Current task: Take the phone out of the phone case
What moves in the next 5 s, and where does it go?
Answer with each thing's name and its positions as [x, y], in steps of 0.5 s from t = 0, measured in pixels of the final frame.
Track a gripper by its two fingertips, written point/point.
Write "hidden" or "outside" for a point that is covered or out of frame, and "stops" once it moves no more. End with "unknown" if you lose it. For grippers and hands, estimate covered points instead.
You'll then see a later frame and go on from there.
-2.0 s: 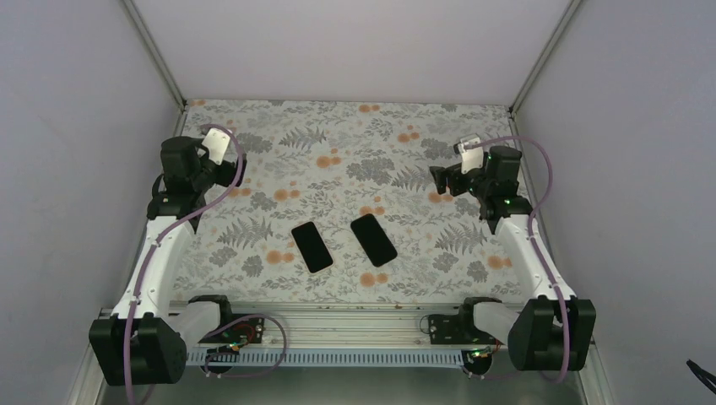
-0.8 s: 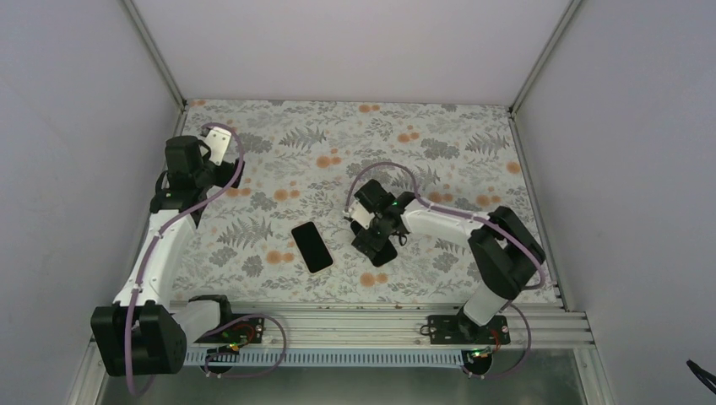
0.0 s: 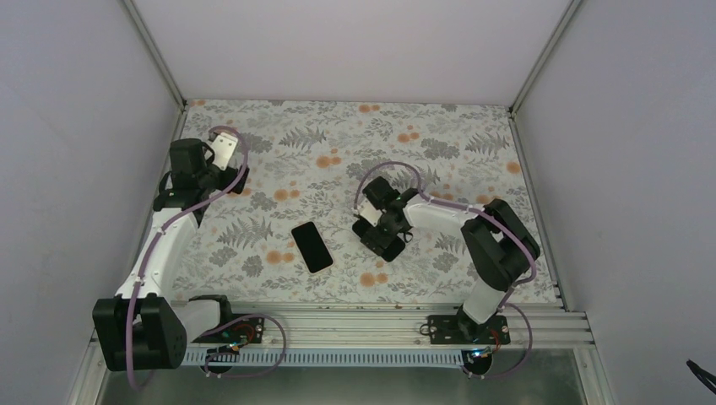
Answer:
dark phone with teal edge: [378, 239] [383, 235] [372, 206] [354, 186] [352, 184] [348, 179] [346, 181] [348, 184] [351, 191] [354, 197] [354, 198]
black phone case: [378, 239] [383, 235] [372, 206] [354, 186] [352, 184] [348, 179] [346, 181] [348, 184] [351, 191] [354, 197] [354, 198]
robot's left gripper: [211, 152]/[246, 167] [240, 150]/[268, 172] [311, 158]/[325, 176] [334, 162]/[344, 172] [344, 175]/[344, 175] [330, 170]/[331, 172] [334, 180]/[335, 182] [337, 180]/[338, 182] [337, 177]/[338, 180] [343, 190]/[343, 192] [343, 194]/[343, 197]
robot's right gripper: [370, 247]/[390, 222] [381, 244]/[393, 225] [370, 215]/[384, 194] [353, 193]/[369, 172] [351, 190]/[368, 169] [382, 194]/[401, 165] [375, 194]/[387, 168] [375, 188]/[388, 165] [374, 182]/[385, 159] [386, 162]/[398, 139] [394, 184]/[404, 156]

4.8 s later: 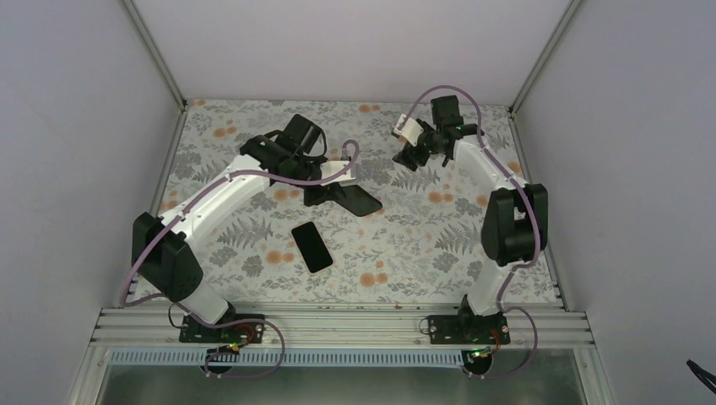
dark phone with teal edge: [355, 199] [354, 198] [354, 197] [354, 194] [354, 191] [354, 192] [353, 191] [350, 189] [346, 192] [341, 194] [340, 186]
black phone case: [355, 199] [354, 198] [354, 197] [354, 194] [354, 191] [354, 192] [353, 191] [350, 189] [346, 192] [341, 194] [340, 186]
robot's left gripper: [344, 195]/[344, 198] [343, 193]/[343, 196] [343, 193]/[344, 195] [344, 191]/[344, 194] [344, 188]/[344, 191] [344, 189]/[344, 192] [344, 190]/[344, 192] [344, 187]/[344, 190] [341, 191]/[342, 194] [327, 188]/[328, 191] [327, 177]/[328, 184]
robot's right gripper: [393, 160]/[406, 136] [386, 202]/[393, 173] [383, 207]/[389, 179] [379, 204]/[386, 178] [380, 200]/[387, 174] [381, 200]/[388, 173] [381, 199]/[388, 172] [377, 189]/[387, 163] [368, 198]/[374, 171] [350, 195]/[350, 172] [348, 188]/[348, 186]

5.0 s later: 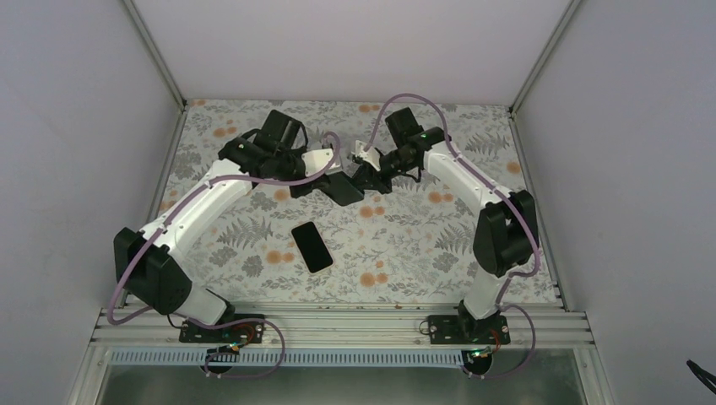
dark phone with teal edge: [340, 187] [358, 138] [372, 97] [377, 82] [378, 81] [378, 81] [379, 77] [377, 71] [378, 69] [379, 65] [360, 73]
black phone case: [340, 187] [358, 138] [372, 97] [377, 82] [378, 81] [378, 81] [379, 77] [377, 71] [379, 69] [380, 66] [388, 79]
robot's left gripper: [327, 176]/[328, 183] [324, 107]/[341, 144] [356, 97]/[375, 137] [365, 95]/[384, 131] [366, 100]/[384, 131] [366, 95]/[385, 125] [367, 86]/[386, 113] [364, 90]/[378, 103] [356, 83]/[368, 90] [362, 79]/[368, 82] [359, 88]/[362, 89]
robot's right gripper: [348, 188]/[348, 186] [371, 158]/[372, 156] [381, 106]/[383, 105] [383, 102]/[385, 102] [385, 98]/[387, 97] [384, 102]/[386, 101] [384, 99]/[386, 99] [380, 94]/[382, 93] [376, 90]/[377, 90] stops

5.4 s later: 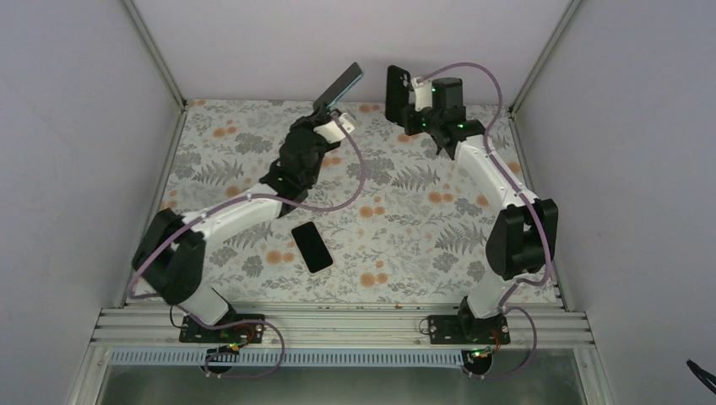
dark phone with teal edge: [338, 86] [299, 155] [277, 199] stops
black phone case: [397, 95] [401, 144] [398, 192] stops
robot's left gripper: [325, 104]/[327, 105] [279, 174]/[279, 176] [267, 192]/[267, 212] [277, 161]/[288, 193] [248, 123]/[273, 152] [243, 133]/[270, 159] [243, 139]/[270, 164] [243, 142]/[271, 166] [244, 148]/[271, 172] [244, 150]/[271, 174] [250, 154]/[276, 177]
robot's right gripper: [404, 111]/[406, 110] [407, 164]/[409, 163] [406, 201]/[418, 196] [382, 203]/[400, 182] [317, 249]/[330, 217] [294, 232]/[317, 206] [296, 243]/[321, 221] [297, 254]/[321, 232] [295, 260]/[318, 237] [299, 259]/[318, 236] [306, 254]/[322, 230]

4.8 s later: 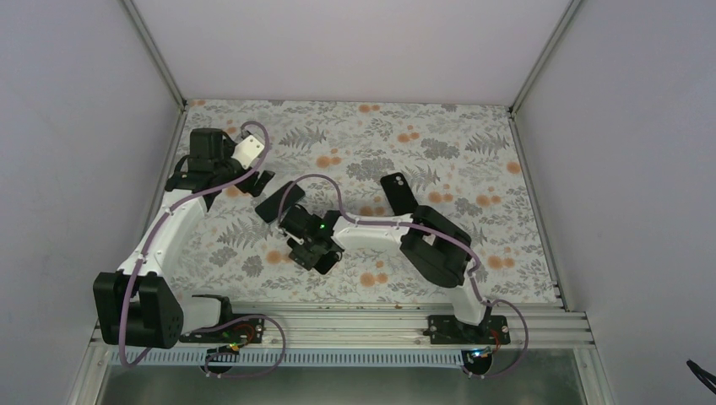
phone in pale pink case: [315, 253] [331, 227] [315, 209] [306, 201] [311, 192] [324, 176] [328, 177] [328, 178] [328, 178] [324, 174] [321, 169]
robot's left gripper: [246, 151]/[272, 174] [272, 169]/[291, 188] [291, 169]/[302, 181] [298, 184]/[300, 187] [300, 182]/[300, 183] [312, 167]/[313, 170] [314, 170]/[314, 173] [313, 172]/[313, 175] [313, 172]/[313, 175] [310, 170]/[311, 173] [308, 165]/[308, 168]
robot's right gripper: [303, 257]/[320, 234] [320, 231]/[337, 208] [299, 207]/[318, 184] [298, 202]/[317, 179] [306, 197]/[325, 169] [345, 180]/[355, 152] [358, 187]/[363, 163] [360, 188]/[364, 167] [359, 187]/[362, 167] [355, 181]/[359, 162] [351, 160]/[356, 142]

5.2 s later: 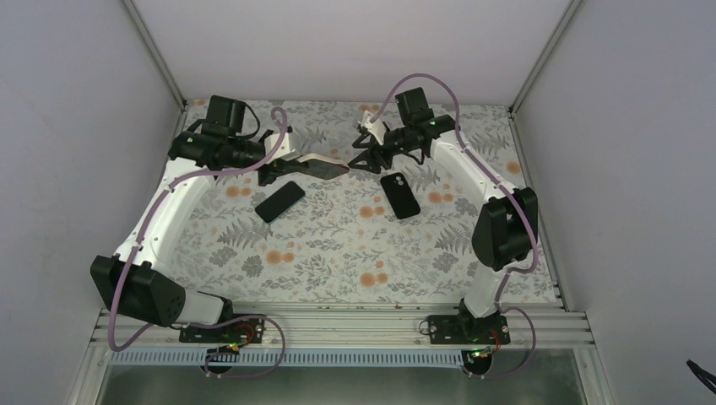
phone in pale pink case: [320, 167] [318, 183] [313, 198] [332, 160] [368, 100] [370, 76] [366, 73] [366, 70] [364, 64] stops
robot's left gripper: [308, 164]/[308, 168] [307, 174]/[307, 177] [303, 189]/[304, 191] [297, 140]/[309, 175] [322, 105]/[343, 140] [340, 79]/[365, 109] [354, 85]/[375, 113] [354, 82]/[376, 109] [344, 80]/[364, 98] [346, 79]/[356, 86] [336, 96]/[338, 97]
robot's right gripper: [349, 165]/[354, 146] [335, 186]/[338, 164] [323, 204]/[321, 195] [349, 164]/[349, 163] [378, 104]/[380, 103] [374, 96]/[376, 96] [371, 90]/[374, 90] [371, 90]/[373, 90] [365, 87]/[367, 87] [355, 85]/[357, 84] [359, 101]/[361, 100]

